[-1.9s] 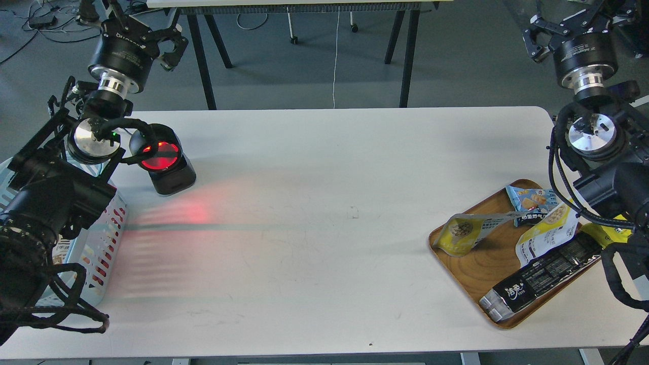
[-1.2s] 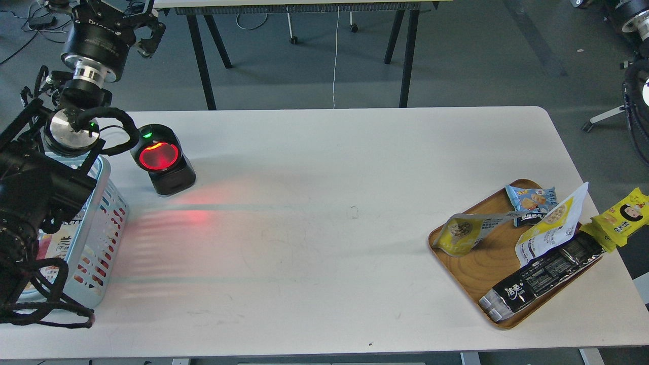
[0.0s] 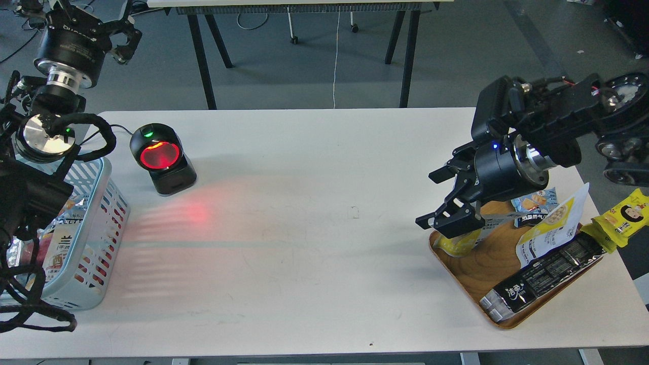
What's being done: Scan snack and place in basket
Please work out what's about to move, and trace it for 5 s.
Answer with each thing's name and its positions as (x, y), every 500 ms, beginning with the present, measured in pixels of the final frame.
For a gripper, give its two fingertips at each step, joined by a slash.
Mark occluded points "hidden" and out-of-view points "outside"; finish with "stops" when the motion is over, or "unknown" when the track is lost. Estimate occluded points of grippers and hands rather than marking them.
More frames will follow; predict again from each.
yellow and white snack pouch: (471, 230) (471, 230) (469, 230) (459, 215) (384, 181) (334, 186) (306, 194) (309, 206) (313, 214) stops
robot's left gripper: outside/(135, 10) outside/(133, 10) outside/(131, 10) outside/(131, 9) outside/(131, 7) outside/(129, 9) outside/(125, 11) outside/(126, 12) outside/(121, 7) outside outside
robot's right gripper: (422, 224)/(435, 185) (478, 249)/(477, 220) (478, 226)/(478, 220) (474, 210)/(474, 210) (400, 170)/(400, 170) (341, 171)/(341, 171) (318, 180)/(318, 180) (320, 191)/(321, 186) (308, 189)/(317, 149) (344, 50)/(375, 42) outside

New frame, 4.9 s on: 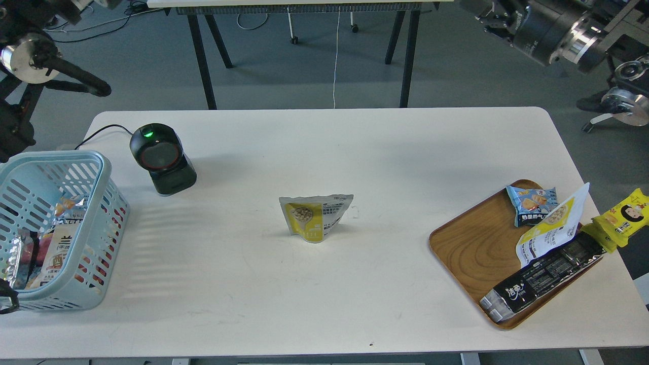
yellow and white snack pouch: (315, 216) (315, 216) (315, 216) (315, 216) (316, 214) (315, 206) (244, 182) (204, 170) (196, 169) (199, 170) (136, 136)
robot's left gripper: outside (333, 5)/(304, 11) (353, 181)/(332, 143) (330, 208)/(322, 193) (322, 203)/(321, 201) (319, 199)/(319, 199) (245, 162)/(245, 162) (192, 152)/(192, 152) (190, 151)/(190, 151) (201, 155)/(201, 155) (130, 106)/(130, 106)
robot's right gripper: outside/(466, 4) outside outside/(524, 29) outside/(524, 18) outside/(518, 17) outside/(523, 11) outside/(527, 3) stops

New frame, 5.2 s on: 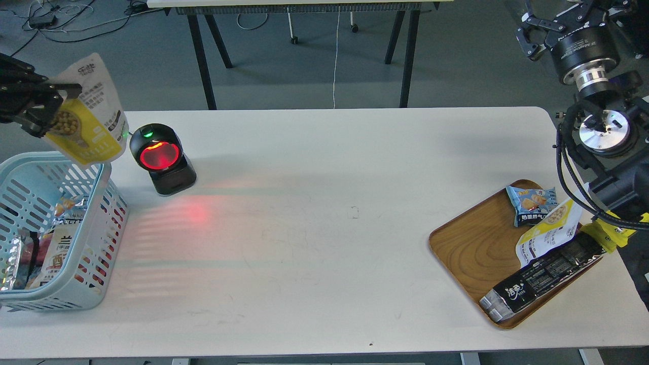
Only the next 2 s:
yellow and white snack pouch: (86, 112) (59, 162) (22, 203) (20, 211) (20, 211)
robot's left gripper: (70, 91)/(70, 91) outside (25, 148)/outside outside/(86, 30) outside/(132, 1)
robot's right gripper: outside/(527, 2) outside outside outside outside

